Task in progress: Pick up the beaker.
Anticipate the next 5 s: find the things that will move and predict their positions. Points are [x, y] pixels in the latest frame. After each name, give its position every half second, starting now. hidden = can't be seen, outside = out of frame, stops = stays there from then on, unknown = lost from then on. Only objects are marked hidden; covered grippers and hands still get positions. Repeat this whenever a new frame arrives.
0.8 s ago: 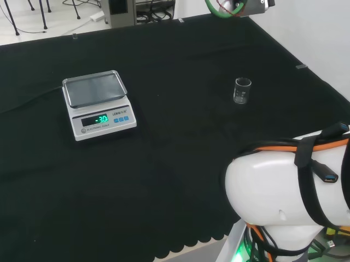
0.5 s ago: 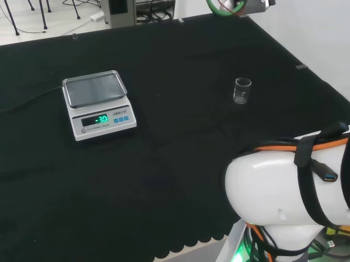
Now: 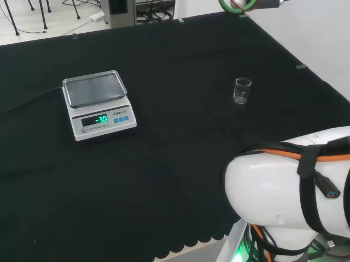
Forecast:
robot's hand: outside outside outside [217, 7] [226, 16] [236, 31] [242, 39] [242, 43] [239, 51] [236, 62] [236, 71]

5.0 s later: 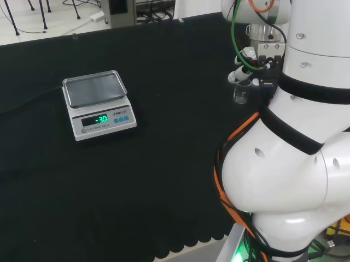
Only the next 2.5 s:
robot's hand: [236, 71] [232, 79] [237, 82] [238, 84] [237, 87] [236, 88]

